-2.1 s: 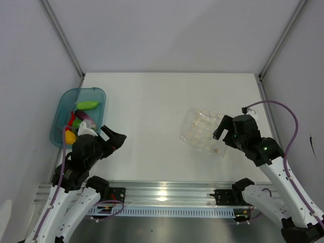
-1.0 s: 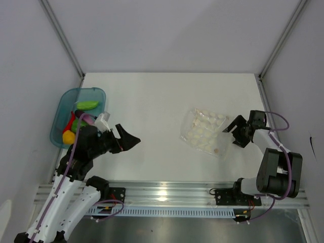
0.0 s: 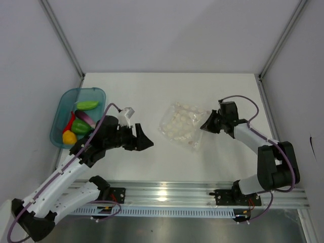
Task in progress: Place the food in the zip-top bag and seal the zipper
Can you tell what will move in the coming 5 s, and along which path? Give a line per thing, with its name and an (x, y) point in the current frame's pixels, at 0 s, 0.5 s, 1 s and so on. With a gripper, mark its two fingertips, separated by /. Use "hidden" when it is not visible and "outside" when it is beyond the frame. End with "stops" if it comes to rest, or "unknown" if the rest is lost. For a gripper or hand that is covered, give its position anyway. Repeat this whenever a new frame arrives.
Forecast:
clear dotted zip-top bag: (183, 125) (174, 128) (169, 127) (168, 126) (166, 122) (164, 114) stops
robot's left gripper: (142, 142)/(153, 143) (157, 130)/(169, 136) (164, 134)/(177, 140) (167, 135)/(178, 140) (171, 136)/(171, 136) (162, 133)/(175, 139) (149, 131)/(161, 135) (145, 135)/(157, 139) stops
robot's right gripper: (201, 128)/(201, 128) (182, 127)/(182, 127) (178, 129)/(178, 129) (178, 130)/(178, 130) (172, 126)/(187, 131) (195, 131)/(207, 140) (177, 129)/(182, 134) (169, 132)/(172, 135) (169, 131)/(171, 134) (169, 130)/(171, 133) (170, 127)/(171, 127)

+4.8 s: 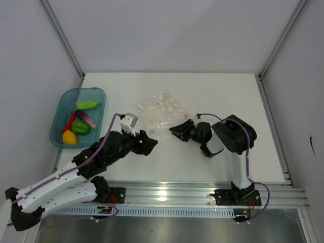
clear dotted zip-top bag: (162, 114) (163, 114) (166, 117) (170, 124) (171, 127) (171, 129) (174, 130) (178, 130) (178, 130) (180, 131) (180, 134)
robot's left gripper: (145, 136)/(157, 140) (146, 137)/(160, 143) (150, 133)/(163, 141) (156, 132)/(169, 141) (160, 135)/(173, 144) (163, 137)/(168, 140) (168, 135)/(168, 135) (171, 136)/(171, 136) (170, 138)/(170, 138) (177, 135)/(177, 135) (174, 138)/(174, 138)
robot's right gripper: (170, 128)/(171, 130) (172, 127)/(172, 127) (171, 123)/(171, 123) (174, 132)/(174, 132) (173, 134)/(173, 134) (171, 133)/(171, 133) (174, 130)/(183, 134) (182, 134)/(189, 137) (181, 133)/(184, 134) (186, 121)/(186, 121) (190, 127)/(190, 127)

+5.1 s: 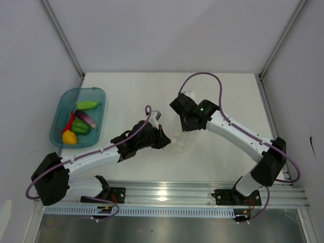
clear dotted zip-top bag: (180, 135) (180, 135) (184, 136) (178, 137) (175, 139) (174, 134) (173, 135) (175, 136) stops
robot's left gripper: (170, 141)/(170, 141) (180, 139)/(180, 139) (187, 143)/(187, 143) (171, 143)/(171, 143) (144, 143)/(156, 142) (109, 126)/(124, 117) (87, 125)/(100, 112) (73, 134)/(82, 119) (74, 138)/(81, 123) (71, 133)/(78, 119) (73, 134)/(79, 123)
robot's right gripper: (189, 127)/(189, 127) (179, 115)/(179, 115) (185, 114)/(185, 114) (178, 126)/(178, 126) (170, 128)/(170, 128) (171, 123)/(171, 123) (168, 126)/(168, 126) stops

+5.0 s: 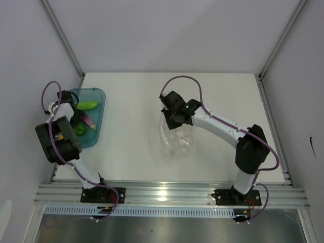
clear dotted zip-top bag: (176, 135) (176, 135) (175, 135) (174, 134) (174, 137) (173, 135) (171, 133) (164, 128) (173, 118) (173, 127) (174, 128)
green bell pepper: (78, 128) (84, 125) (104, 114) (146, 117) (159, 127) (160, 135) (158, 136) (159, 136) (176, 129) (173, 138) (173, 140)
robot's left gripper: (73, 134)/(79, 121) (73, 133)/(79, 122) (87, 119)/(95, 108) (146, 117)/(152, 118) (155, 125)/(161, 127) (155, 133)/(163, 133) (151, 129)/(163, 132) (136, 114)/(150, 119) (119, 119)/(136, 116) (101, 121)/(116, 111) (87, 119)/(99, 108)
robot's right gripper: (170, 127)/(170, 127) (169, 127)/(169, 127) (170, 127)/(170, 127) (168, 127)/(168, 127) (165, 130)/(165, 130) (166, 128)/(166, 128) (165, 127)/(165, 127) (165, 122)/(165, 122) (175, 111)/(175, 111) (178, 120)/(178, 120) (179, 122)/(179, 122)

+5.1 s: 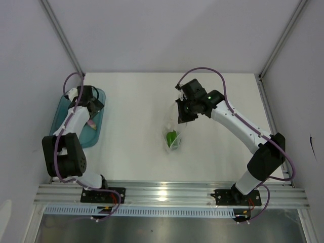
purple eggplant: (86, 119) (86, 119) (86, 119) (85, 121) (87, 120) (111, 108) (146, 102) (156, 104) (163, 112) (164, 122) (159, 122)
robot's left gripper: (86, 121)/(98, 109) (81, 124)/(91, 114) (77, 123)/(88, 115) (81, 125)/(88, 121) (82, 128)/(87, 125) (115, 105)/(121, 103) (146, 104)/(150, 106) (161, 106)/(164, 106) (164, 116)/(169, 117) (162, 129)/(168, 130) (158, 122)/(164, 123)
robot's right gripper: (179, 122)/(179, 122) (179, 122)/(179, 122) (179, 123)/(179, 123) (180, 124)/(180, 124) (181, 125)/(181, 125) (180, 125)/(180, 125) (177, 123)/(177, 123) (175, 122)/(175, 122) (174, 119)/(174, 119) stops

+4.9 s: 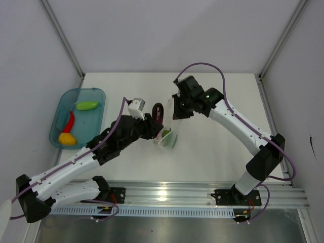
clear dotted zip-top bag: (168, 126) (170, 125) (172, 126) (171, 125) (175, 127) (175, 128) (175, 128) (173, 128) stops
green bell pepper: (170, 139) (172, 138) (176, 136) (172, 137) (174, 138) (174, 138) (174, 139) stops
purple eggplant: (157, 120) (166, 126) (169, 132) (168, 136) (174, 133) (173, 134) (173, 134) (172, 135) stops
robot's left gripper: (156, 124)/(162, 125) (165, 129)/(171, 131) (159, 132)/(175, 136) (136, 113)/(154, 112) (105, 114)/(121, 104) (93, 118)/(100, 103) (90, 115)/(92, 100) (88, 112)/(89, 98) (87, 110)/(88, 98) (87, 110)/(88, 103) (90, 111)/(91, 105)
robot's right gripper: (173, 118)/(173, 118) (173, 118)/(173, 118) (173, 117)/(173, 117) (174, 117)/(174, 117) (178, 120)/(178, 120) (179, 121)/(179, 121) stops

